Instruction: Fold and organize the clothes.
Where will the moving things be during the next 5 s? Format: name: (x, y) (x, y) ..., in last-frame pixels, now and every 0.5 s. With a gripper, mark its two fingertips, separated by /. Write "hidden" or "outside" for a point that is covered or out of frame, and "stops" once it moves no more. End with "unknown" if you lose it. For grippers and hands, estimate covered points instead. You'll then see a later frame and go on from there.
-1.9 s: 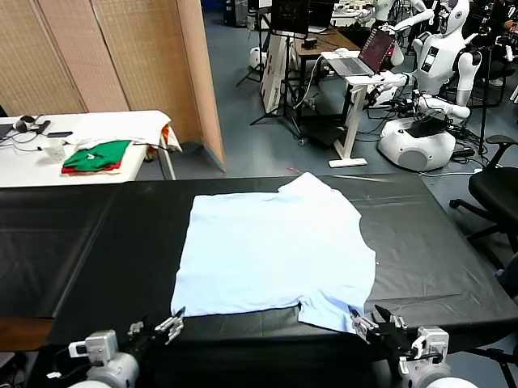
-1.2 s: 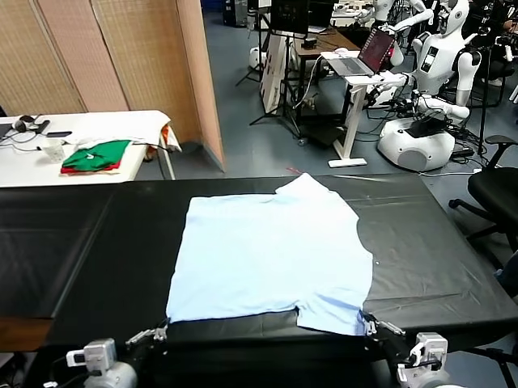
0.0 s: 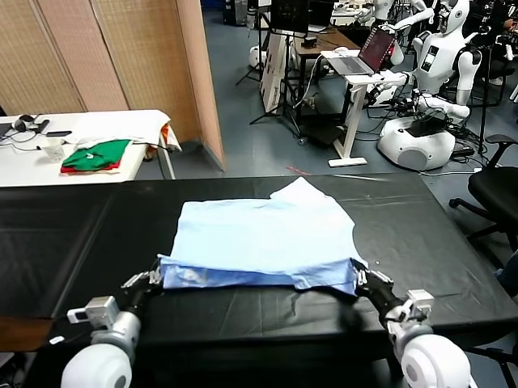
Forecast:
light blue T-shirt: (267, 241) (266, 238) (265, 237) (265, 237) (265, 237) (265, 237) (260, 243) (252, 258) (246, 268) stops
robot's left gripper: (153, 316)/(157, 316) (158, 269)/(161, 269) (163, 254)/(167, 254) (166, 251)/(169, 251) (156, 251)/(175, 250) (156, 277)/(187, 274) (160, 281)/(185, 279) (165, 280)/(168, 280) (149, 304)/(153, 304) (126, 325)/(149, 323) (133, 279)/(169, 276)
robot's right gripper: (351, 297)/(348, 297) (350, 257)/(348, 257) (341, 237)/(338, 237) (335, 228)/(332, 229) (353, 235)/(327, 240) (366, 258)/(337, 263) (355, 266)/(347, 268) (355, 275)/(350, 276) (355, 298)/(349, 299) (364, 300)/(332, 309) (363, 235)/(331, 242)

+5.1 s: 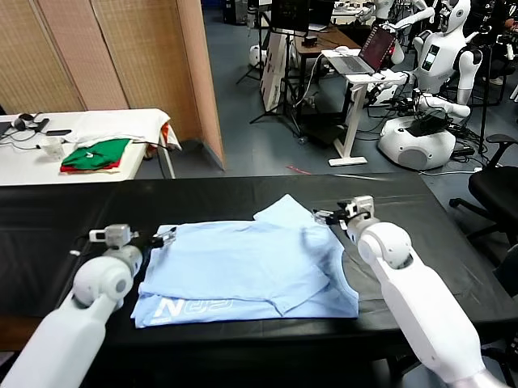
light blue T-shirt: (246, 268) (246, 268) (246, 268) (246, 268) (246, 270) (245, 271) (246, 279) (245, 283) stops
robot's left gripper: (137, 268)/(171, 265) (146, 231)/(175, 229) (144, 221)/(171, 219) (149, 229)/(171, 227) (163, 226)/(165, 226) (158, 225)/(161, 225) (149, 232)/(152, 232) (148, 255)/(150, 255) (149, 273)/(152, 273) (150, 278)/(153, 278) (133, 281)/(153, 281)
robot's right gripper: (358, 223)/(328, 229) (335, 198)/(308, 204) (318, 200)/(294, 206) (308, 202)/(288, 208) (302, 203)/(297, 205) (306, 193)/(303, 194) (321, 202)/(319, 203) (327, 242)/(324, 243) (322, 267)/(320, 269) (321, 271)/(318, 272) (335, 260)/(311, 270)

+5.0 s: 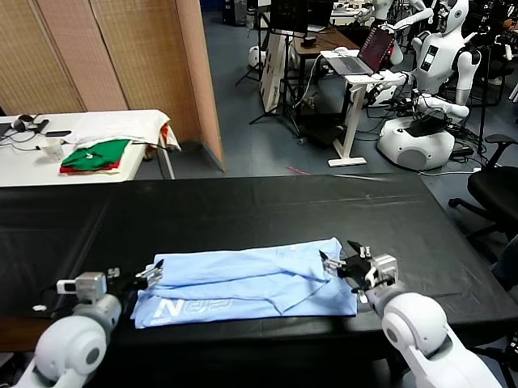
light blue T-shirt: (244, 284) (244, 284) (248, 281) (253, 279) (251, 278) (251, 277) (251, 277) (251, 277) (224, 277) (209, 277) (213, 277)
robot's left gripper: (133, 281)/(153, 281) (135, 262)/(167, 261) (139, 259)/(169, 256) (149, 259)/(167, 257) (159, 249)/(162, 249) (135, 255)/(167, 251) (135, 277)/(167, 270) (144, 282)/(174, 275) (159, 276)/(163, 275) (107, 260)/(112, 261) (144, 255)/(148, 255)
robot's right gripper: (335, 260)/(311, 270) (345, 231)/(316, 239) (349, 229)/(321, 234) (334, 235)/(327, 236) (338, 230)/(333, 231) (358, 226)/(329, 229) (356, 227)/(326, 231) (354, 227)/(325, 231) (354, 228)/(324, 231) (354, 228)/(324, 231) (372, 231)/(341, 233)

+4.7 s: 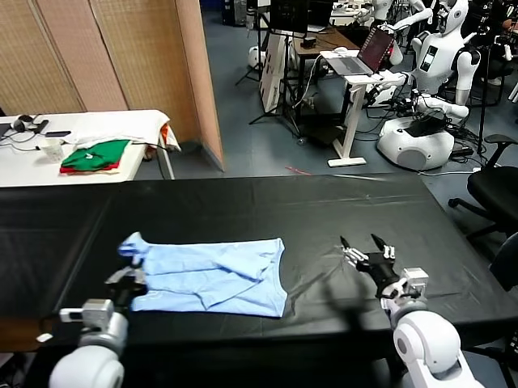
light blue T-shirt: (206, 276) (218, 277) (230, 278) (232, 278) (231, 278) (231, 278) (231, 278) (231, 278) (234, 279) stops
robot's left gripper: (99, 252)/(103, 252) (182, 260)/(186, 260) (236, 259)/(239, 259) (252, 258)/(255, 258) (248, 262)/(274, 256) (178, 243)/(210, 241) (164, 249)/(196, 246) (163, 253)/(195, 250) (163, 254)/(195, 251) (164, 255)/(196, 253) (170, 268)/(200, 262)
robot's right gripper: (357, 225)/(326, 228) (382, 239)/(349, 239) (382, 250)/(349, 249) (381, 251)/(348, 251) (363, 250)/(331, 253) (307, 250)/(279, 264) (278, 274)/(255, 306) (267, 290)/(246, 321) (260, 304)/(258, 308) (286, 303)/(274, 314) (323, 278)/(292, 292)

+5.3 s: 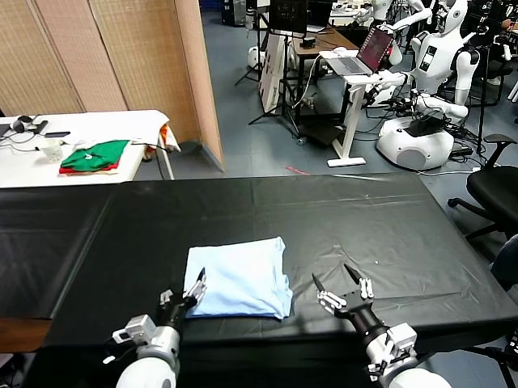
light blue T-shirt: (236, 280) (231, 279) (170, 273) (105, 260) (159, 271) (187, 279) (187, 279) (188, 279) (244, 277) (265, 275) (265, 275)
robot's left gripper: (177, 276)/(205, 268) (191, 274)/(195, 272) (148, 260)/(151, 260) (80, 226)/(84, 227) (175, 249)/(178, 249) (188, 247)/(219, 246) (170, 248)/(204, 246) (155, 247)/(190, 244) (154, 249)/(190, 246) (151, 249)/(186, 244) (131, 281)/(170, 276)
robot's right gripper: (337, 264)/(305, 274) (345, 257)/(312, 266) (359, 258)/(325, 264) (353, 264)/(320, 269) (348, 270)/(315, 274) (306, 280)/(278, 282) (263, 277)/(236, 279) (234, 282)/(225, 283) (281, 275)/(279, 275) (336, 261)/(311, 264) (362, 261)/(327, 268)

